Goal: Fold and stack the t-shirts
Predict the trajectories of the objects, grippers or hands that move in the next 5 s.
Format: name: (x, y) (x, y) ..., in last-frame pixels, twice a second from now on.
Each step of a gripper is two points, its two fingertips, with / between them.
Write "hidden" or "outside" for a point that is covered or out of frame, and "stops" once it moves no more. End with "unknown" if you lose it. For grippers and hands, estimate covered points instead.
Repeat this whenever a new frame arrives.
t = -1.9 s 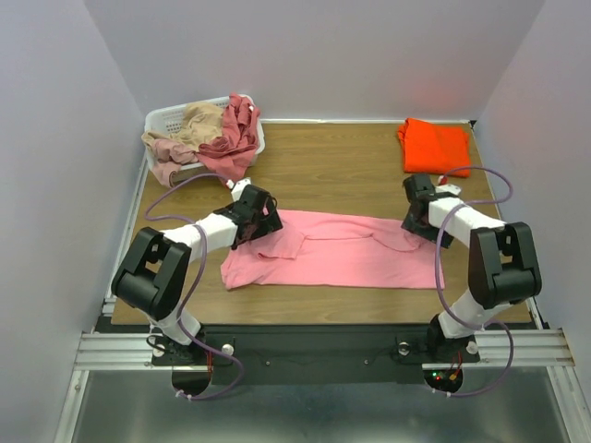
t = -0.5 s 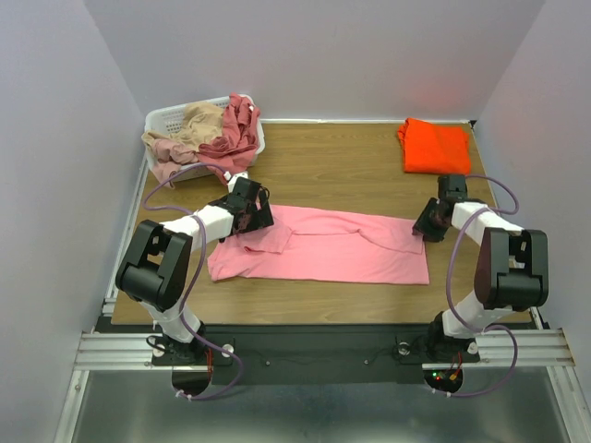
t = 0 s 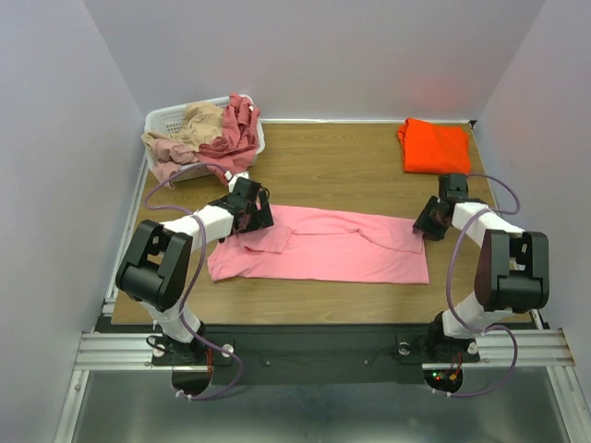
left gripper: (272, 224)/(251, 232) (272, 224)/(251, 232) (272, 224)/(251, 232) (272, 224)/(251, 232) (272, 224)/(251, 232) (279, 215)/(258, 222) (294, 197)/(273, 202) (320, 179)/(300, 188) (346, 162)/(326, 174) (349, 150)/(330, 162) (332, 109)/(313, 127)
right gripper: (414, 229)/(427, 239) (416, 228)/(426, 237) (418, 228)/(424, 235) (420, 222)/(423, 227) (421, 220)/(424, 224) (403, 224)/(415, 230) (382, 231)/(404, 239) (356, 277)/(379, 279) (329, 323)/(354, 319) (314, 320)/(340, 314) (314, 270)/(337, 268)

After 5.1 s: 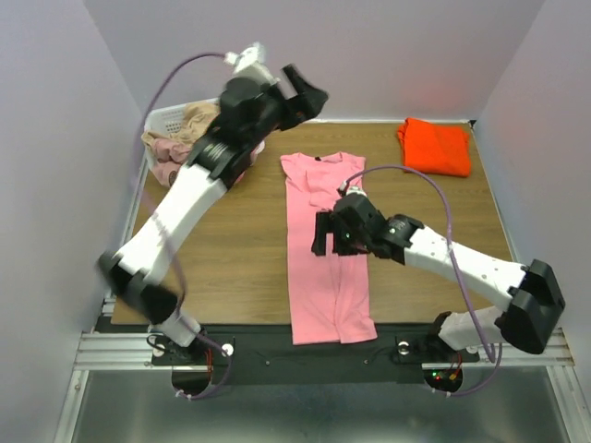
pink t-shirt: (329, 249) (329, 249) (327, 226) (326, 221) (326, 221) (326, 221) (326, 221) (326, 221) (326, 222) (327, 219) (328, 203)
left gripper: (326, 95)/(307, 115) (290, 257)/(274, 267) (284, 267)/(267, 279) (290, 288)/(270, 297) (290, 293)/(276, 300) (289, 296)/(280, 301) (287, 299)/(284, 302) (289, 300)/(285, 303) (288, 303)/(285, 305) (295, 293)/(292, 295) (305, 248)/(302, 251)
right gripper: (315, 254)/(337, 254) (312, 221)/(329, 220) (312, 192)/(328, 193) (320, 191)/(338, 191) (336, 228)/(354, 231) (345, 269)/(363, 274) (355, 310)/(371, 317) (352, 309)/(364, 314) (355, 309)/(360, 312) (359, 295)/(362, 298) (353, 243)/(357, 247)

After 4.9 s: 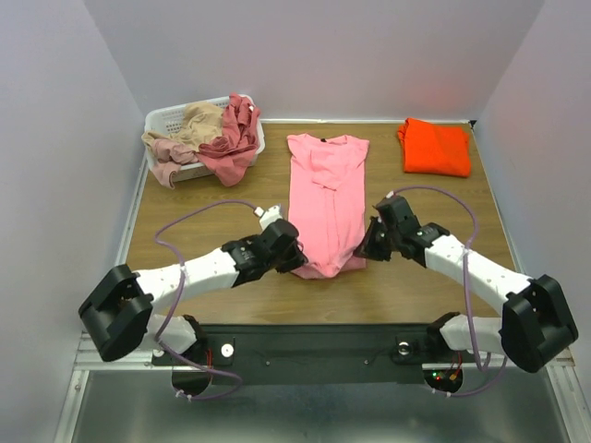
pink t-shirt: (328, 206) (327, 195) (327, 192) (328, 189) (328, 187) (328, 187) (328, 187) (329, 189) (329, 202) (331, 218) (331, 207)
left gripper: (307, 260)/(304, 263) (300, 214)/(297, 217) (300, 203)/(297, 205) (300, 191)/(297, 194) (307, 181)/(294, 186) (298, 199)/(282, 206) (297, 228)/(286, 233) (296, 233)/(290, 237) (299, 250)/(296, 253) (303, 259)/(300, 262) (295, 214)/(292, 217)
right gripper: (355, 253)/(358, 257) (350, 216)/(354, 220) (352, 205)/(356, 209) (354, 195)/(358, 198) (355, 186)/(360, 190) (344, 189)/(364, 197) (356, 229)/(376, 238) (358, 236)/(368, 241) (362, 245)/(365, 249) (374, 245)/(377, 248) (369, 206)/(372, 210)

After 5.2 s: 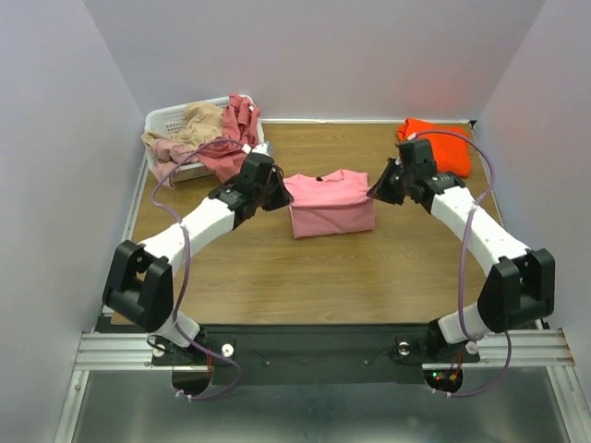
pink t-shirt: (331, 204) (330, 201) (329, 200) (329, 199) (329, 198) (329, 198) (333, 195) (362, 172) (386, 149) (404, 135) (412, 127)
left gripper: (293, 199)/(290, 202) (292, 186)/(289, 189) (299, 173)/(285, 177) (296, 184)/(277, 189) (280, 224)/(261, 232) (268, 240)/(248, 251) (260, 241)/(241, 254) stops
right gripper: (368, 193)/(370, 197) (363, 180)/(367, 183) (358, 172)/(372, 180) (357, 181)/(380, 189) (353, 195)/(374, 199) (350, 200)/(364, 200) (356, 193)/(361, 194) (374, 157)/(378, 159) (394, 131)/(398, 134) (404, 118)/(408, 121) (410, 110)/(414, 113)

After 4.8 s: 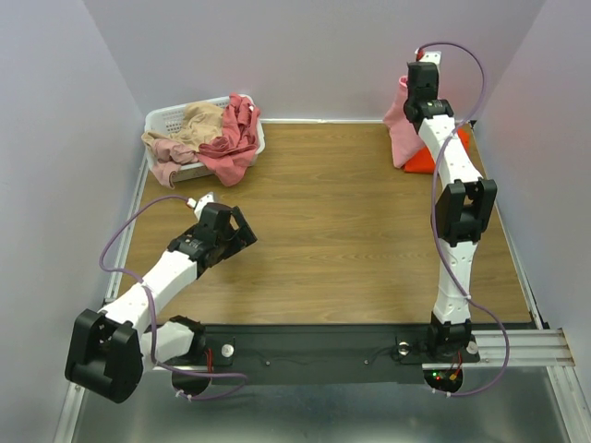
pink t-shirt: (409, 126) (416, 130) (426, 141) (428, 142) (431, 143) stops
left gripper: (257, 240)/(238, 251) (259, 241)/(240, 252) (260, 243)/(242, 253) (263, 243)/(245, 252) (265, 242)/(247, 252) (267, 241)/(248, 250) (268, 241)/(250, 250) (269, 240)/(250, 250) (269, 238)/(250, 248) stops
right gripper: (406, 110)/(410, 113) (418, 112)/(422, 114) (441, 124)/(445, 127) (442, 130)/(452, 136) (446, 136)/(461, 144) (457, 140)/(473, 151) (468, 135)/(484, 148) (471, 131)/(485, 142) (460, 132)/(471, 141) (449, 133)/(458, 140) (449, 128)/(456, 135)

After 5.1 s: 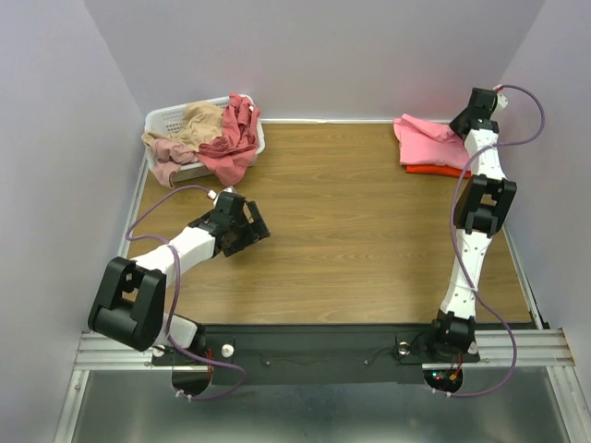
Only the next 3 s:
left gripper: (270, 234)/(251, 245) (271, 235)/(252, 245) (270, 236)/(252, 245) (269, 236)/(251, 246) (269, 236)/(250, 246) (268, 235)/(249, 245) (255, 223)/(239, 239)
right gripper: (451, 126)/(457, 133) (450, 113)/(461, 129) (441, 117)/(453, 132) (430, 124)/(445, 135) (423, 130)/(439, 138) (429, 132)/(445, 141) (433, 186)/(449, 198)

